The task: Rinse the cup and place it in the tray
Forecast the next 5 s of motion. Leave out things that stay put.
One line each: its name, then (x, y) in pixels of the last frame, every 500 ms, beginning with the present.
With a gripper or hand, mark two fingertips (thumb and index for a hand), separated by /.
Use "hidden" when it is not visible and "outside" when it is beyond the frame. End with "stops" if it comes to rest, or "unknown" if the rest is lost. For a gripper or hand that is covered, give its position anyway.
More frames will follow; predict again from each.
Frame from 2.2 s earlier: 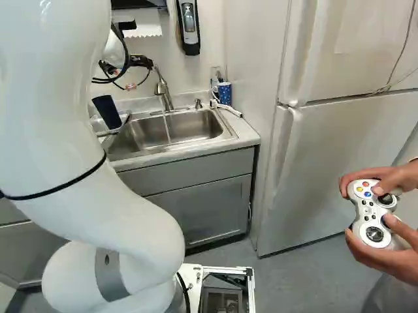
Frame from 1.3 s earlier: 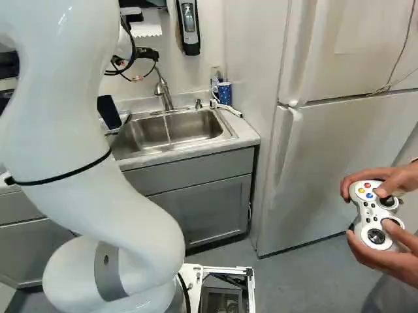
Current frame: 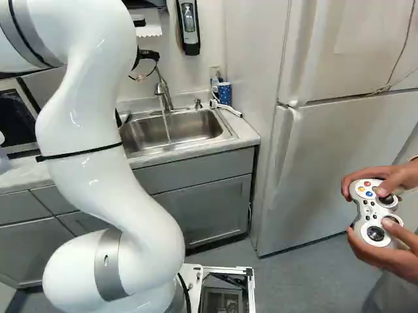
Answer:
silver game controller: (374, 213) (374, 215) (371, 214) (368, 213) (367, 212) (367, 211) (366, 209) (366, 209) (366, 209) (366, 211) (366, 213)
robot gripper: (159, 59)/(155, 56) (159, 59)/(156, 56) (159, 60)/(156, 57) (159, 60)/(156, 57) (159, 62)/(156, 59) (159, 64)/(156, 61) (159, 67)/(156, 64) (158, 67)/(155, 64) (156, 66)/(153, 62) (151, 66)/(148, 63) (145, 69)/(141, 66)
hand on the left: (383, 220)/(348, 229) (385, 220)/(347, 230) (384, 219)/(345, 229) (382, 218)/(343, 229) (383, 215)/(342, 227) (385, 211)/(342, 225) (383, 210)/(340, 223) (383, 212)/(340, 223) (384, 215)/(340, 223) (386, 217)/(339, 226) (386, 216)/(338, 228)
hand on the right: (379, 193)/(348, 198) (381, 197)/(347, 199) (379, 197)/(345, 199) (378, 196)/(344, 199) (378, 195)/(344, 198) (378, 193)/(343, 196) (377, 191)/(343, 195) (374, 190)/(343, 195) (371, 188)/(342, 196) (372, 190)/(342, 198) (375, 194)/(342, 199)

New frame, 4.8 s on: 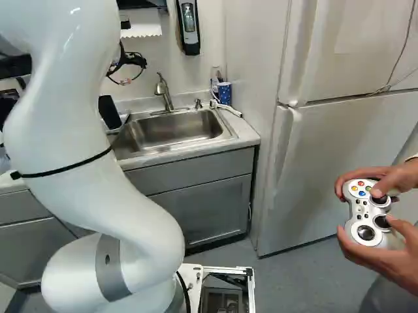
silver game controller: (366, 213) (365, 213) (363, 214) (361, 214) (361, 216) (368, 222) (373, 223) (373, 218) (342, 187) (315, 170) (312, 172)
robot gripper: (146, 67)/(143, 63) (143, 73)/(139, 69) (147, 84)/(144, 81) (154, 91)/(151, 88) (164, 92)/(161, 89) (168, 92)/(165, 89) stops
hand on the left: (387, 218)/(339, 228) (384, 214)/(337, 228) (380, 213)/(335, 228) (377, 214)/(334, 228) (375, 216)/(334, 230) (378, 226)/(342, 238) (385, 227)/(349, 240) (389, 218)/(352, 234) (351, 185)/(323, 205) (319, 169)/(298, 187) (312, 172)/(297, 190)
hand on the right: (374, 194)/(342, 199) (375, 194)/(341, 199) (373, 194)/(339, 199) (370, 194)/(338, 200) (368, 194)/(339, 201) (372, 199)/(345, 208) (378, 202)/(350, 210) (379, 200)/(350, 205) (344, 171)/(324, 179) (315, 156)/(301, 164) (309, 158)/(298, 167)

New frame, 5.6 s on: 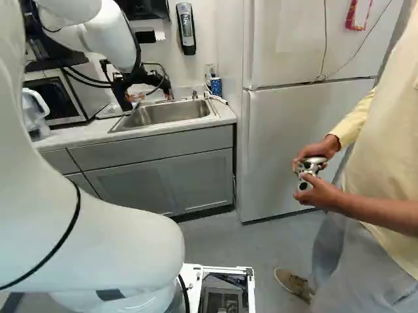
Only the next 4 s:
silver game controller: (309, 175) (386, 238) hidden hidden (403, 230) (404, 232) (407, 224) (409, 217) (406, 219)
robot gripper: (169, 92)/(166, 89) (169, 92)/(166, 89) (171, 94)/(168, 91) (176, 99)/(173, 96) (185, 108)/(181, 104) (194, 120)/(191, 116) (202, 132)/(199, 129) (206, 143)/(203, 139) (208, 148)/(206, 143)
hand on the left: (302, 175)/(295, 195) (395, 247)/(373, 263) outside outside outside outside outside outside outside
hand on the right: (301, 160)/(295, 171) (368, 219)/(360, 229) outside (410, 248)/(405, 242) (390, 211)/(383, 207) (393, 216)/(382, 212) (396, 211)/(385, 206) (399, 204)/(390, 200) (396, 206)/(387, 203)

